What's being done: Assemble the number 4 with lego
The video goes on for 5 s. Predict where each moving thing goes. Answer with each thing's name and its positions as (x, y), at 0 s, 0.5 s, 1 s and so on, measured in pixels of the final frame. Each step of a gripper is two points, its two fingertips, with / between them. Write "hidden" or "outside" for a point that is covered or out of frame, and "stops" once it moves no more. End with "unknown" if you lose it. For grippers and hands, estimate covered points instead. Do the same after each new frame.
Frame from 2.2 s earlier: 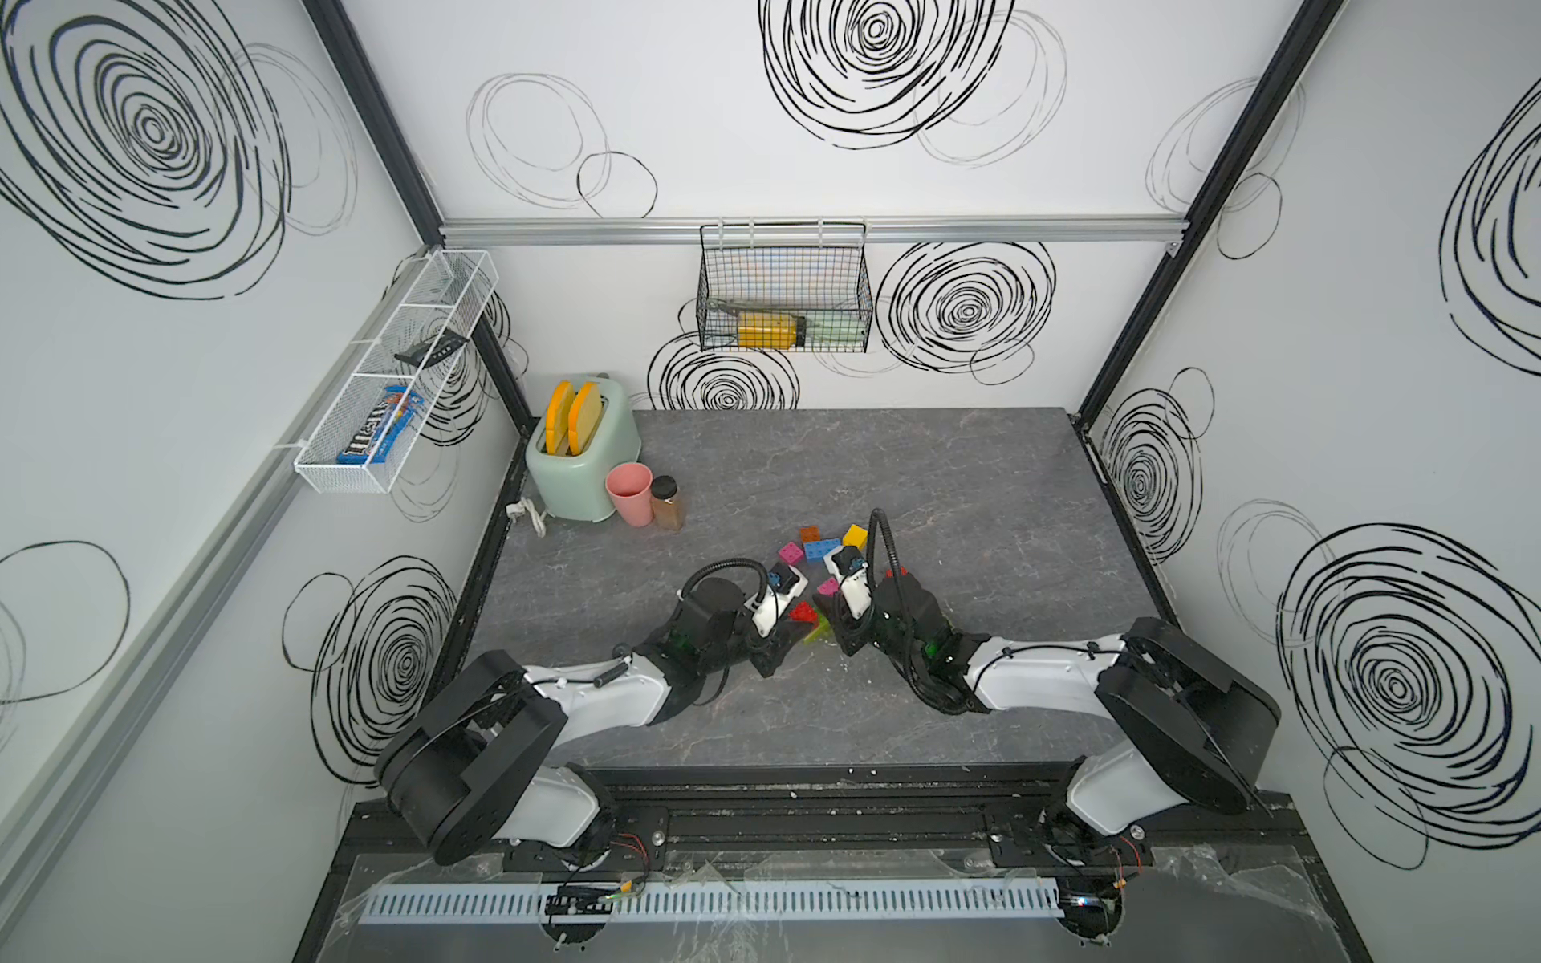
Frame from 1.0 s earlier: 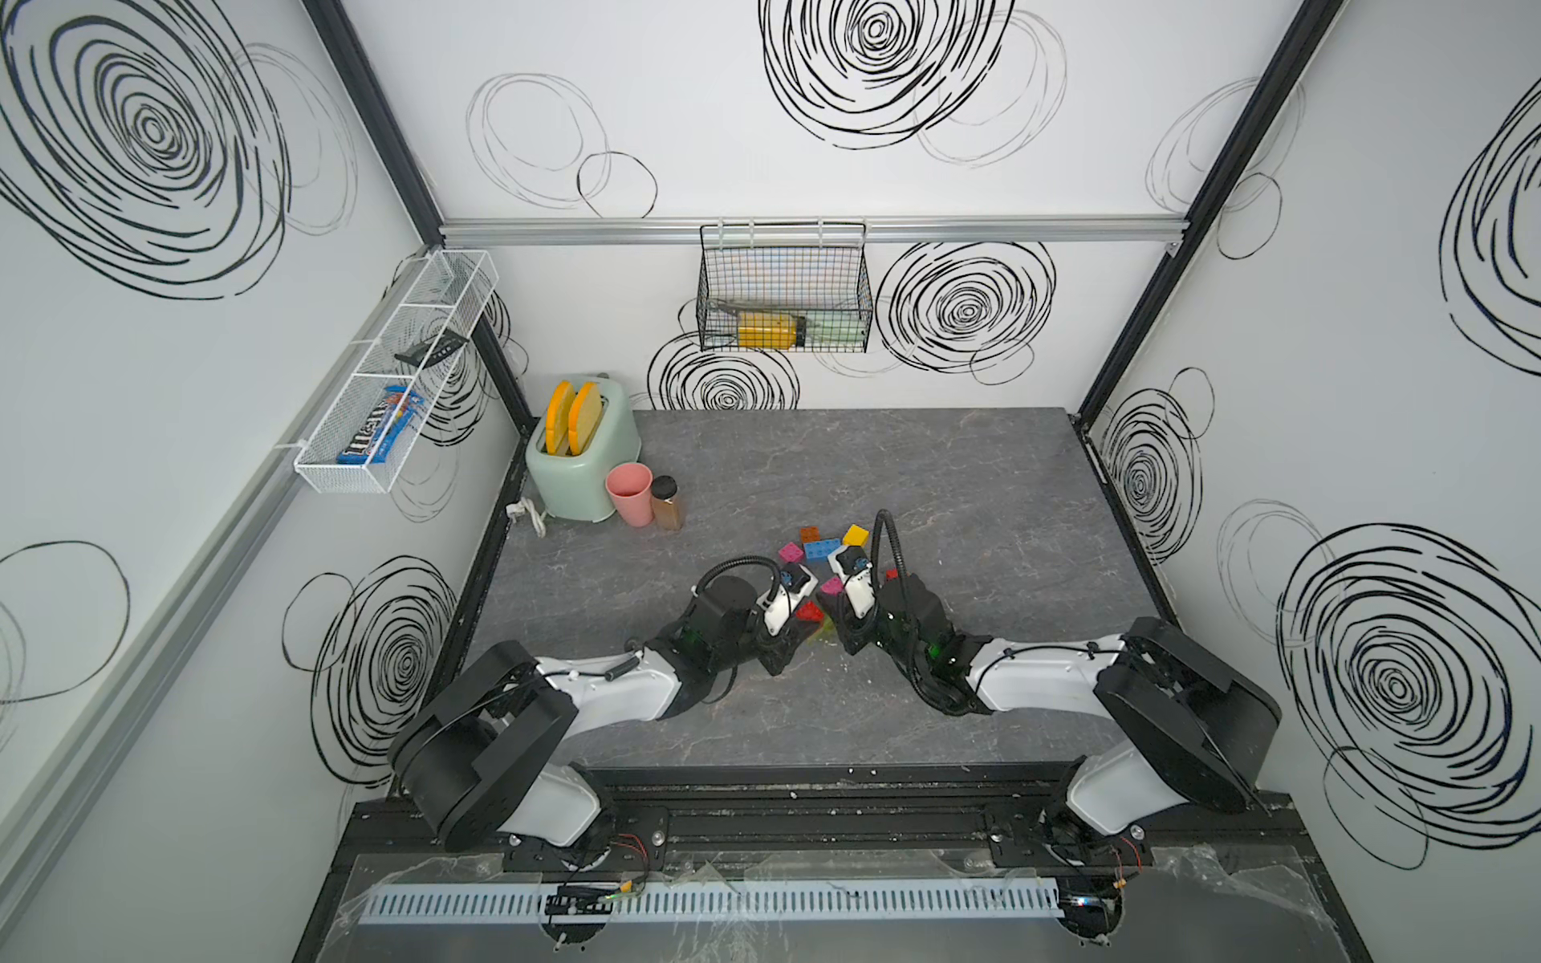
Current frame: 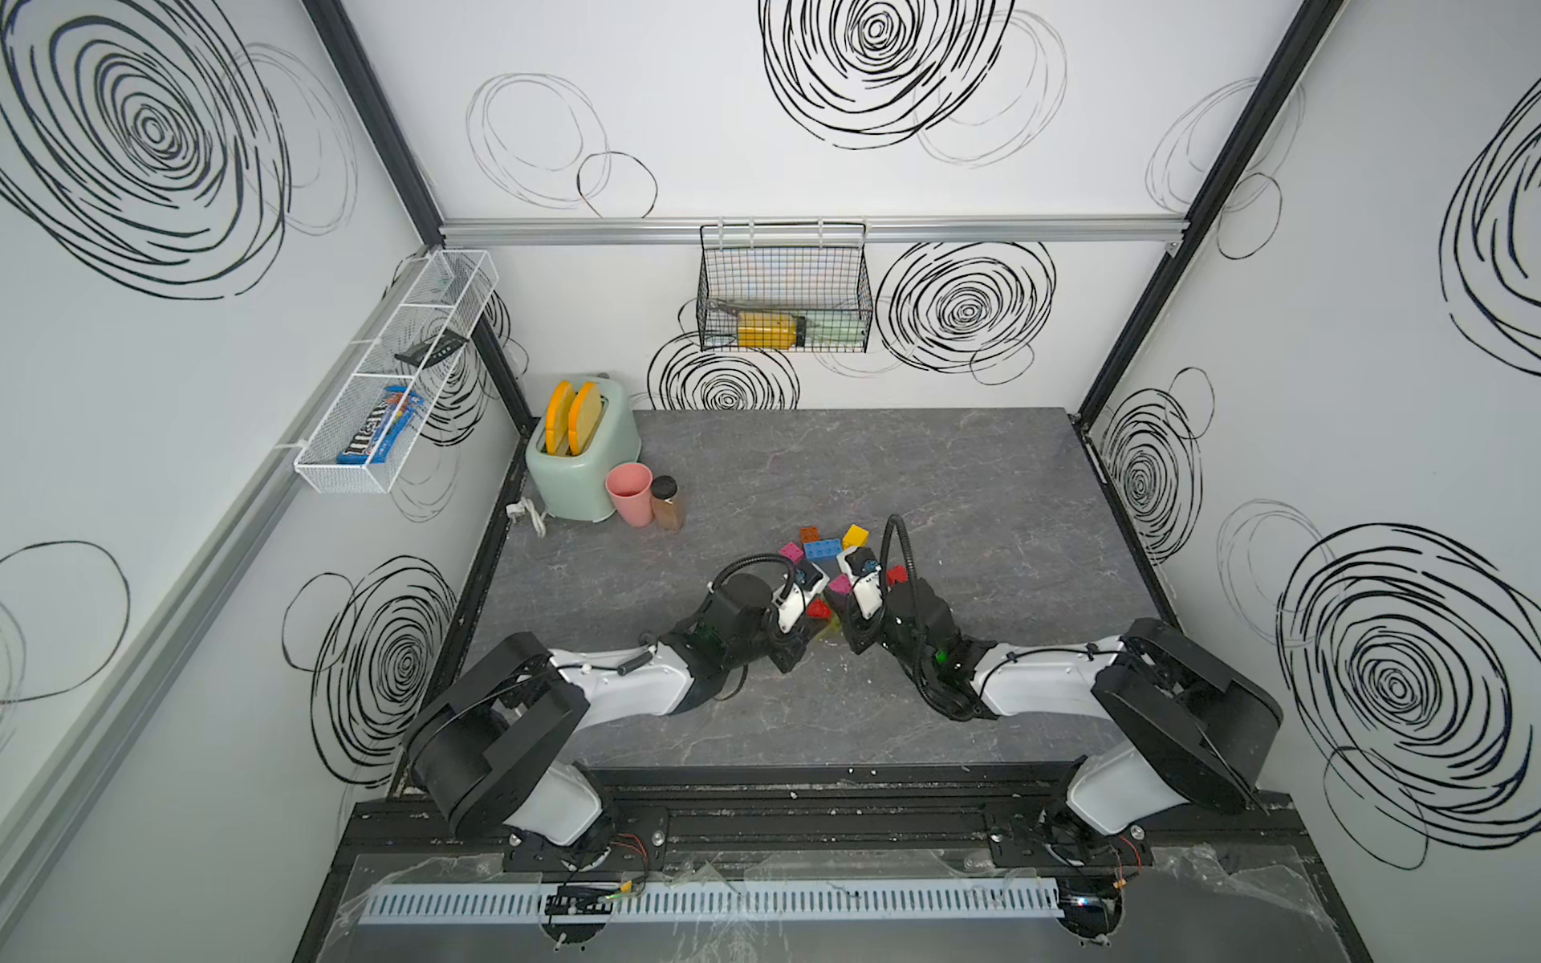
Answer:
multicolored lego assembly: (831, 609) (833, 612) (833, 612) (833, 612) (833, 612) (833, 612) (833, 612) (833, 613) (832, 610) (831, 601) (804, 501)
left gripper: (809, 602)/(826, 621) (807, 609)/(831, 638) (799, 607)/(824, 640) (801, 608)/(825, 639) (803, 609)/(825, 637) (805, 607)/(824, 633) (807, 607)/(824, 631) (808, 608)/(824, 632) (807, 607)/(822, 630) (801, 601)/(819, 623) (774, 507)/(796, 527)
right gripper: (826, 597)/(850, 587) (828, 597)/(852, 587) (826, 597)/(852, 587) (826, 597)/(852, 587) (826, 597)/(852, 587) (826, 597)/(852, 587) (826, 597)/(852, 588) (826, 599)/(852, 589) (831, 603)/(860, 590) (843, 612)/(880, 590) (926, 579)/(928, 542)

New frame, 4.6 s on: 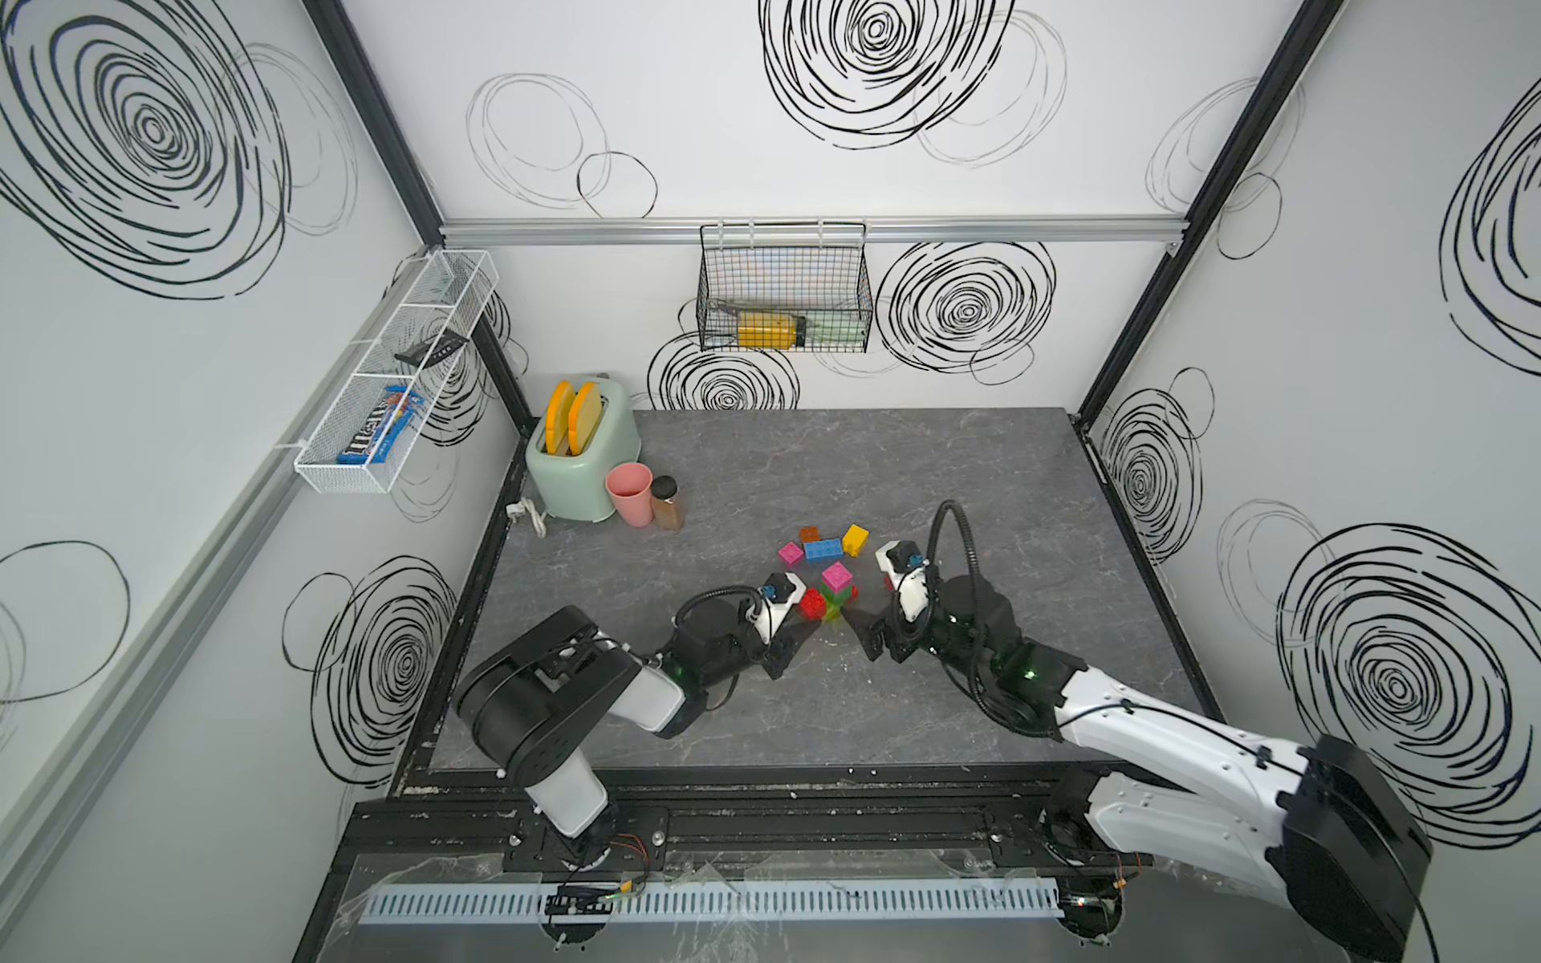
multicolored lego assembly: (831, 599) (797, 477) (763, 489) (819, 472) (845, 491) stops
left gripper: (799, 599)/(819, 621) (768, 484)/(790, 503) (744, 479)/(758, 496) (797, 460)/(811, 477) (821, 474)/(836, 491) (824, 479)/(838, 494) (819, 479)/(833, 498) (819, 477)/(831, 501) (830, 472)/(815, 503) (834, 468)/(815, 495) (821, 489)/(807, 519)
right gripper: (845, 614)/(884, 590) (946, 571)/(939, 530) (939, 578)/(917, 537) (939, 583)/(920, 542) (941, 590)/(920, 549) (941, 590)/(920, 549) (941, 590)/(922, 549) (941, 590)/(922, 549) (944, 596)/(923, 555) (944, 597)/(925, 556) (915, 599)/(899, 560)

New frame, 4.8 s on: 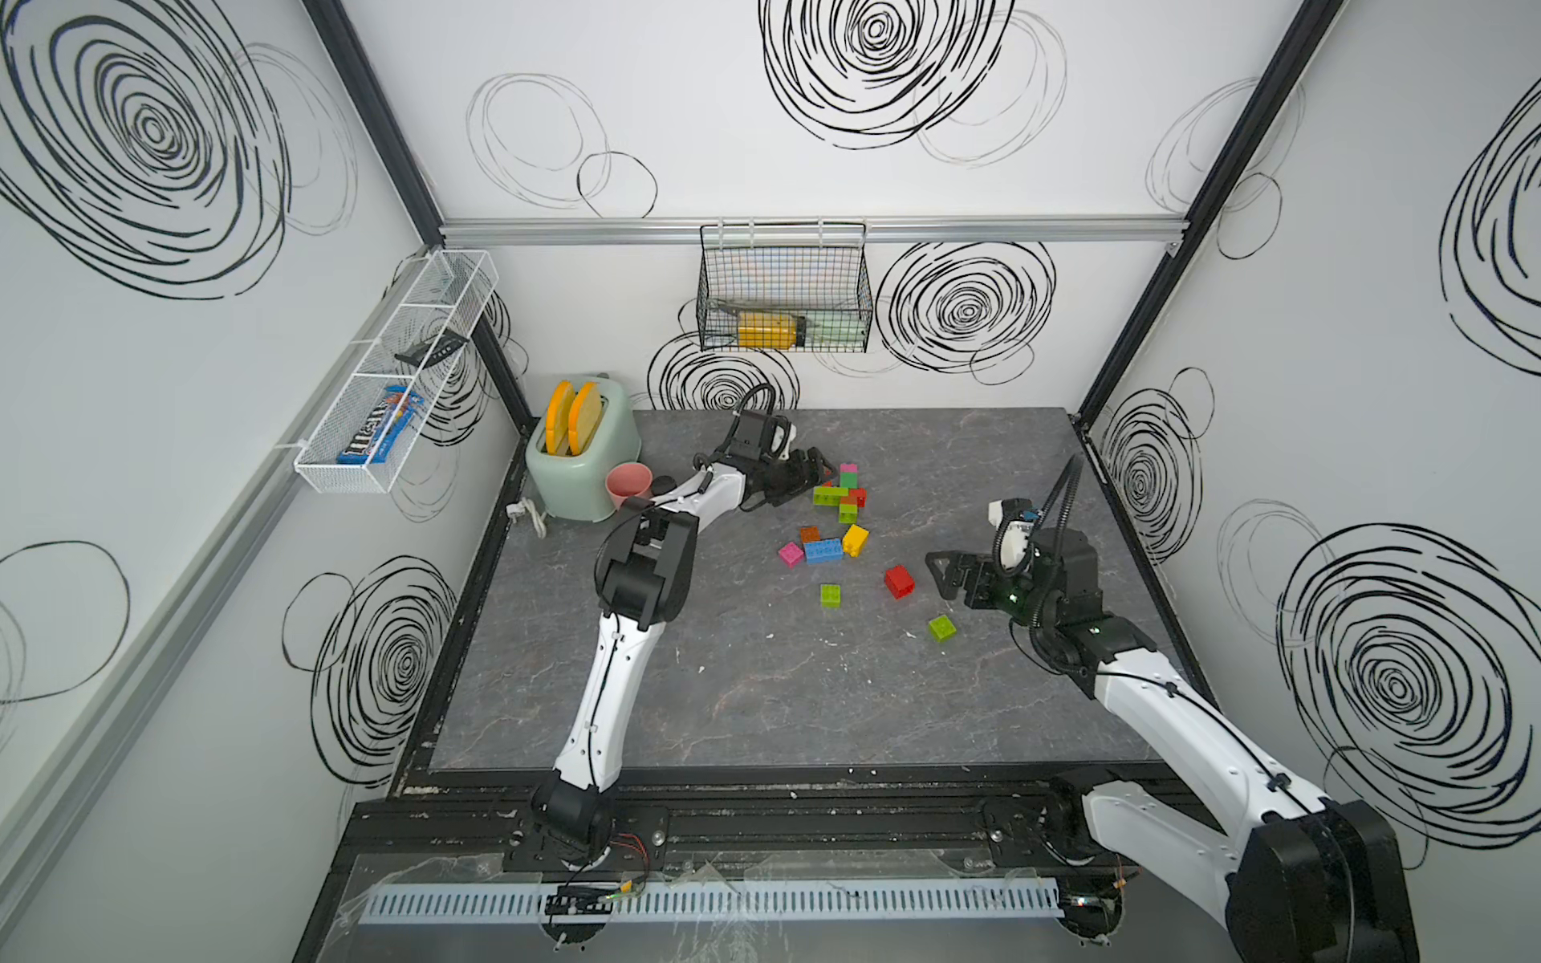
left gripper: (836, 465)/(816, 489) (799, 526)/(792, 564) (761, 572)/(762, 617) (718, 595)/(723, 637) (707, 607)/(713, 649) (717, 612)/(721, 655) (728, 617)/(729, 662) (732, 619)/(732, 664) (732, 617)/(732, 663) (732, 616)/(732, 662) (742, 624)/(742, 672)
right gripper: (944, 597)/(925, 556) (872, 603)/(860, 565) (822, 592)/(820, 563) (806, 556)/(819, 542) (802, 554)/(821, 547) (807, 575)/(826, 568) (812, 596)/(831, 589) (812, 601)/(832, 596) (811, 599)/(831, 595) (810, 598)/(829, 593) (816, 609)/(836, 604)

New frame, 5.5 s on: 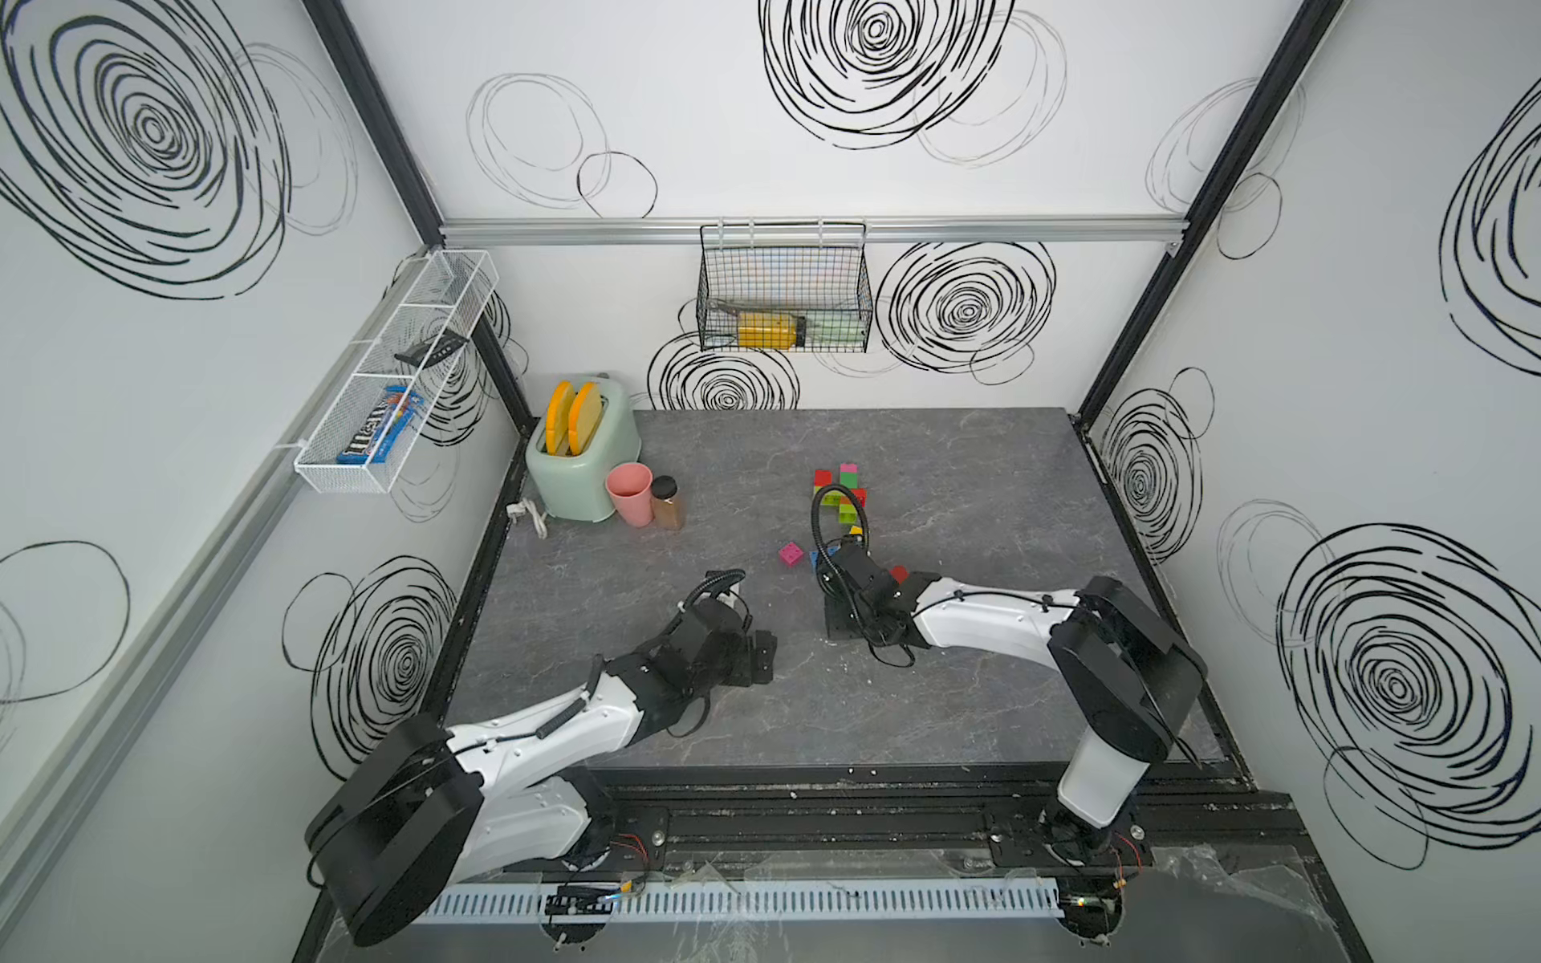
lime green lego brick: hidden hidden (941, 626) (941, 626) (941, 626) (941, 626) (941, 626) (941, 626) (940, 626) (891, 618) (870, 613)
left gripper: (770, 633)/(768, 681) (778, 628)/(773, 677) (787, 624)/(783, 672) (780, 619)/(774, 667) (773, 614)/(766, 662) (795, 624)/(787, 672) (804, 621)/(797, 669) (806, 621)/(797, 667) (807, 621)/(797, 667) (830, 621)/(820, 651) (838, 620)/(829, 642)
right gripper: (831, 636)/(840, 616) (828, 657)/(826, 614) (872, 631)/(869, 599) (858, 630)/(857, 599) (845, 628)/(845, 599) (869, 607)/(860, 575) (927, 628)/(925, 597) (927, 632)/(927, 607) (927, 635)/(927, 615) (881, 628)/(883, 609) (860, 622)/(863, 604)

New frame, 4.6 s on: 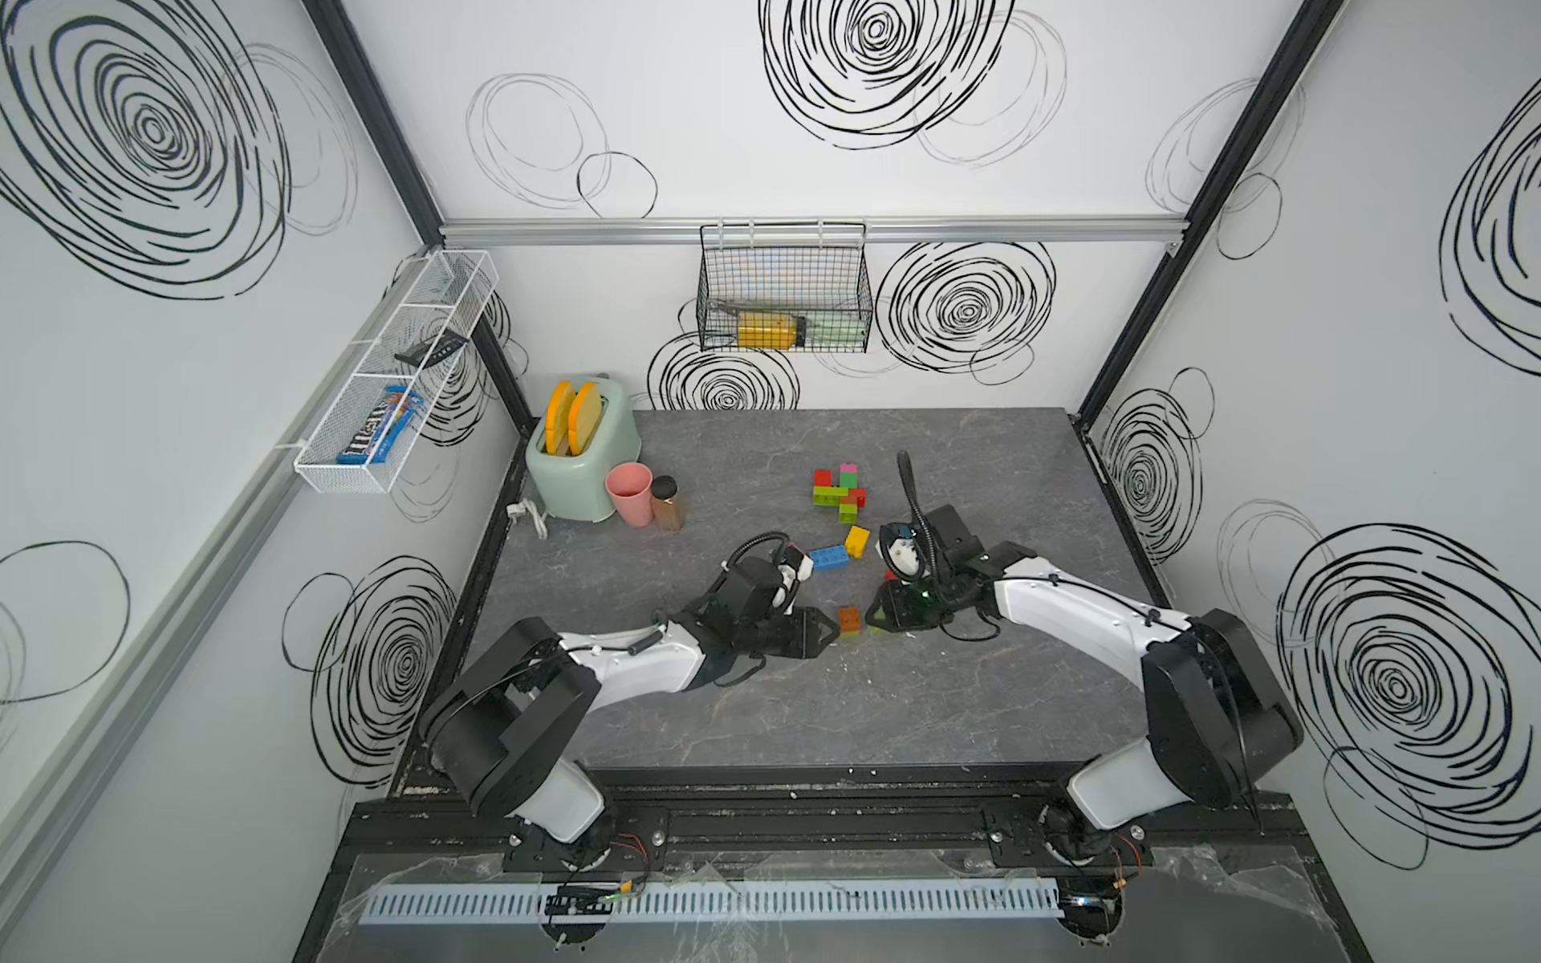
lime green lego brick: (879, 616) (868, 612) (857, 608) hidden hidden hidden hidden hidden (845, 607) stops
left gripper: (836, 621)/(826, 648) (839, 620)/(830, 641) (842, 619)/(835, 634) (838, 619)/(832, 634) (833, 620)/(827, 635) (827, 621)/(822, 635) (833, 602)/(826, 621) (842, 578)/(833, 604) (851, 554)/(839, 586) (845, 551)/(833, 584) (837, 554)/(827, 584)
right gripper: (869, 626)/(872, 607) (858, 622)/(861, 603) (847, 617)/(850, 600) (843, 617)/(844, 599) (839, 618)/(840, 598) (836, 619)/(836, 597) (857, 609)/(855, 584) (883, 597)/(879, 567) (910, 585)/(903, 550) (919, 589)/(910, 550) (922, 595)/(913, 554)

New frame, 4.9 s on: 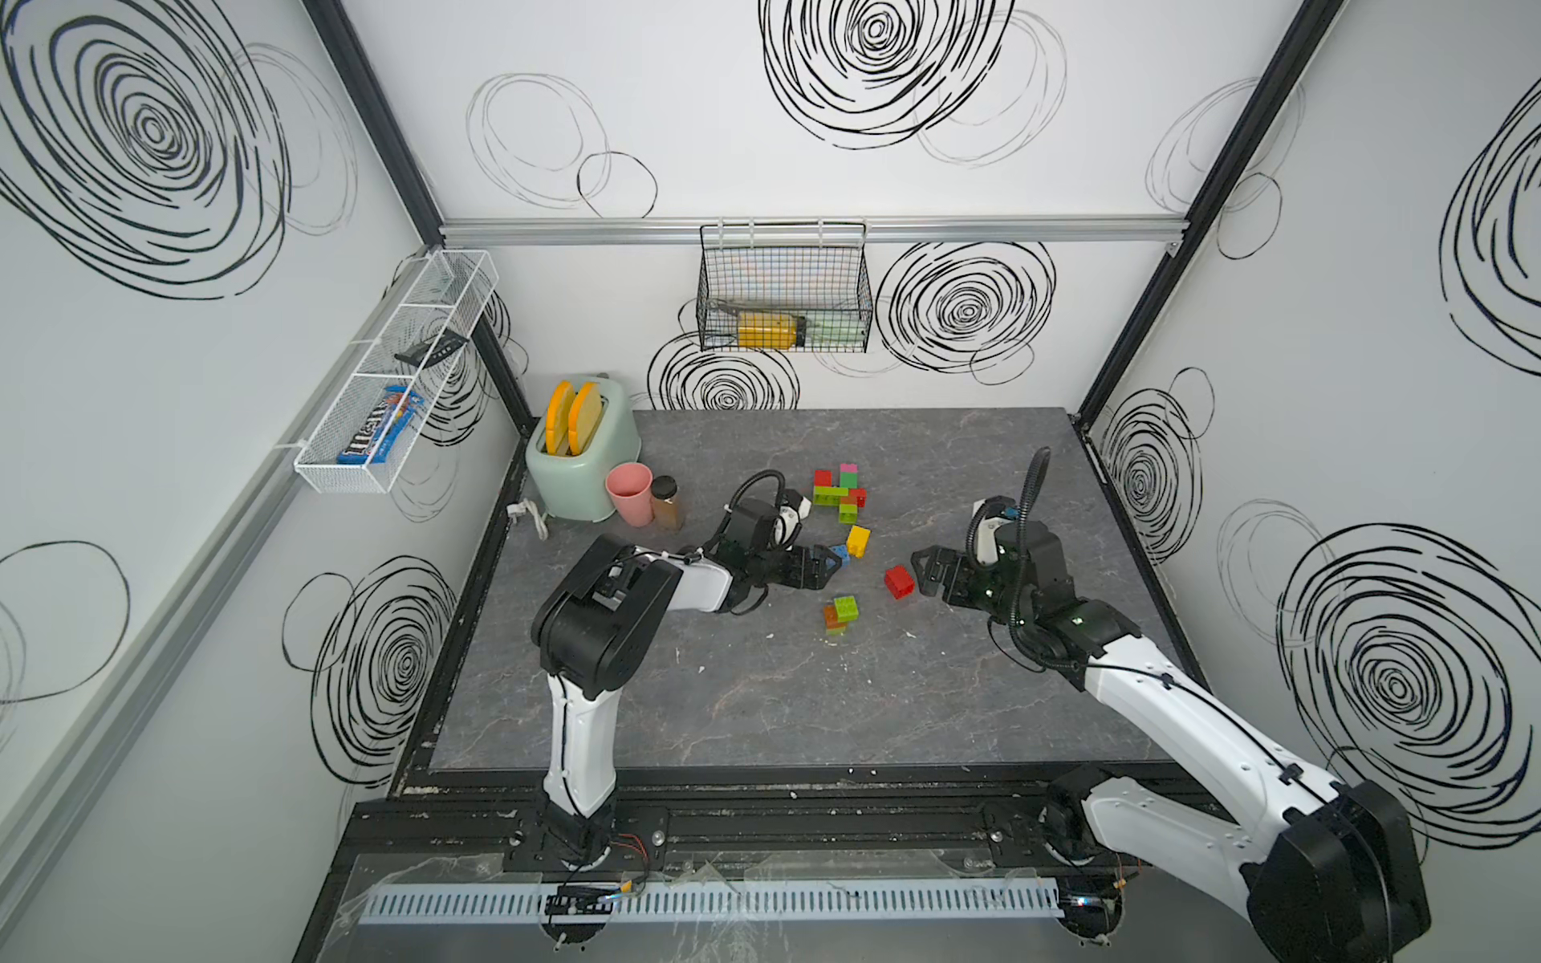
long blue lego brick: (828, 556) (832, 557) (836, 558) (823, 559) (799, 560) (792, 590) (801, 617) (808, 619) stops
left gripper: (838, 554)/(826, 585) (832, 554)/(831, 580) (826, 554)/(836, 575) (810, 558)/(825, 576) (787, 564)/(805, 580) (780, 597)/(797, 610) (788, 620)/(804, 634) (794, 618)/(808, 634) stops
right gripper: (922, 595)/(913, 554) (923, 596)/(914, 555) (924, 597)/(915, 556) (914, 611)/(899, 571) (897, 634)/(873, 595) (877, 659)/(851, 622) (871, 659)/(849, 624) (879, 645)/(857, 611) (889, 628)/(863, 599) (872, 607)/(856, 593) (853, 610)/(840, 598)

